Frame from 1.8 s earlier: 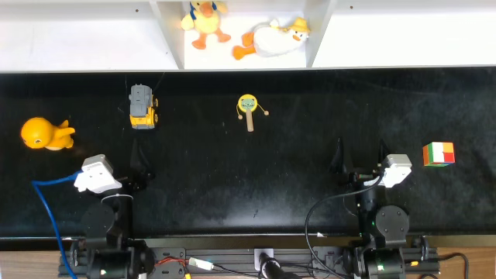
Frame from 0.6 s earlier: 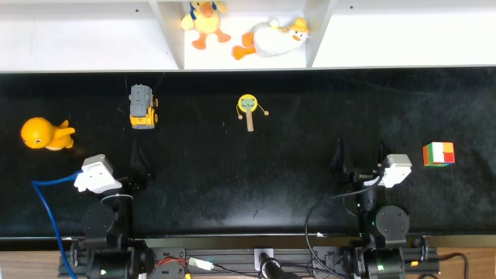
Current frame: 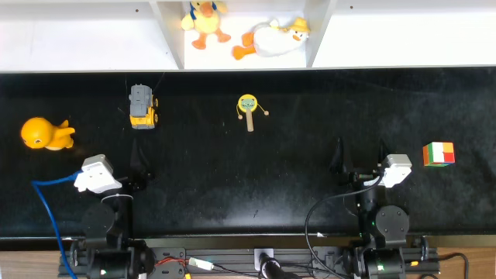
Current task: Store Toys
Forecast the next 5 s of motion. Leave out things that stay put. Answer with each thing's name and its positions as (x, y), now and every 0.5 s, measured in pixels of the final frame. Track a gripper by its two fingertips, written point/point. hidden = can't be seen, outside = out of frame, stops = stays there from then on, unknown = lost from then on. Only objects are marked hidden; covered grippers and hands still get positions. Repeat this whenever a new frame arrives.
yellow dinosaur toy: (47, 134) (47, 134) (47, 134) hidden hidden (47, 134) (47, 134) (47, 134) (47, 134) (45, 131) (31, 112)
robot's left gripper: (97, 153)/(134, 142) (97, 153)/(134, 142) (103, 151)/(140, 143) (68, 154)/(112, 138) (14, 118)/(56, 91) outside/(31, 127) (5, 151)/(49, 135) (15, 154)/(58, 143) (24, 142)/(63, 136) (35, 135)/(53, 132) (21, 122)/(34, 118)

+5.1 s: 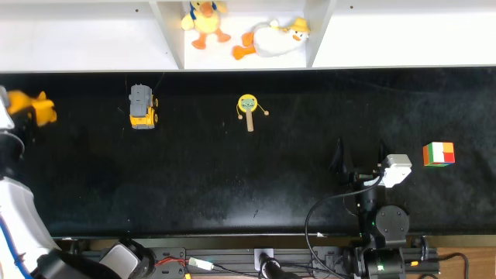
yellow dinosaur toy: (27, 108) (38, 64) (42, 43) (48, 30) (45, 32) (39, 28) stops
robot's left gripper: (20, 113)/(31, 111) (29, 68)/(42, 67) (33, 47)/(44, 45) (39, 34)/(51, 33) (36, 36)/(46, 34) (30, 32)/(40, 30) (34, 30)/(44, 29) (33, 32)/(55, 28) (27, 34)/(62, 28) (25, 35)/(64, 27) (12, 51)/(55, 40)

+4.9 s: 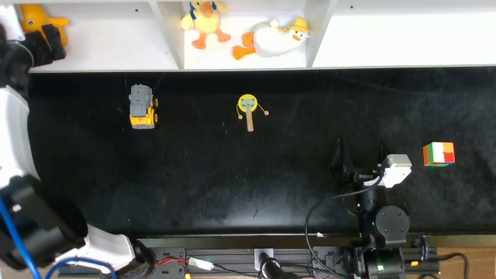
yellow and grey toy truck: (143, 107) (143, 107) (143, 107) (143, 107) (143, 107) (143, 107) (143, 107) (141, 107) (134, 93) (128, 62) (133, 46)
robot's left gripper: (13, 42)/(55, 32) (43, 88)/(82, 76) (118, 92)/(157, 92) (123, 115)/(160, 110) (126, 118)/(162, 113) (125, 122)/(158, 118) (131, 118)/(152, 115) (131, 121)/(152, 119) (120, 114)/(143, 111) (114, 72)/(139, 70) (119, 51)/(143, 49)

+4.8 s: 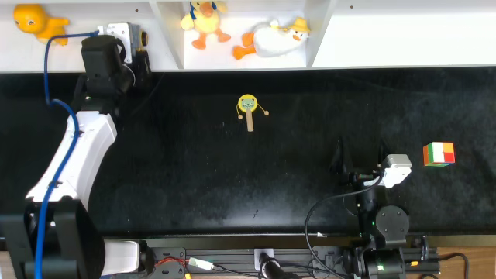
robot's left gripper: (119, 56)/(142, 55) (123, 54)/(146, 53) (123, 51)/(146, 49) (120, 50)/(149, 49) (116, 54)/(154, 52) (99, 85)/(142, 82) (95, 133)/(140, 129) (97, 134)/(141, 131) (103, 139)/(145, 134) (119, 146)/(156, 142) (116, 146)/(153, 142)

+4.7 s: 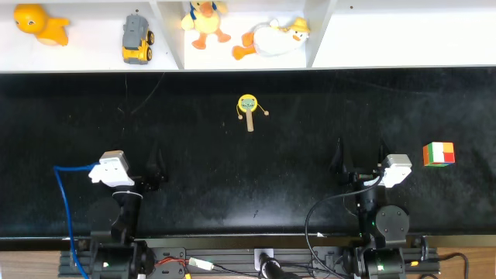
robot's right gripper: (342, 138)/(381, 139) (342, 138)/(381, 139) (342, 138)/(381, 139) (342, 138)/(381, 139) (342, 138)/(381, 139) (337, 139)/(375, 138) (327, 139)/(367, 133) (290, 113)/(330, 102) (256, 136)/(296, 130) (235, 124)/(272, 120) (237, 135)/(269, 131)

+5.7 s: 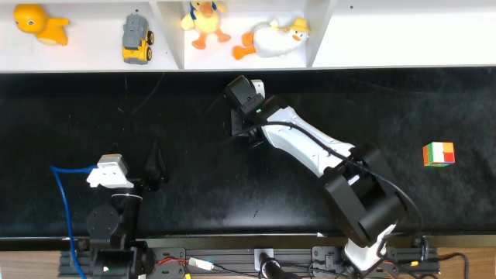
yellow rattle drum: hidden hidden hidden hidden (384, 74) (360, 41) (352, 33) (350, 37) stops
robot's right gripper: (239, 125)/(256, 124) (246, 128)/(250, 128) (253, 136)/(258, 135) (311, 125)/(317, 125) (375, 92)/(380, 94) (357, 58)/(362, 58) (348, 50)/(352, 49) (344, 60)/(365, 61) (406, 98)/(443, 128) (463, 134)/(478, 176) (446, 140)/(460, 176)

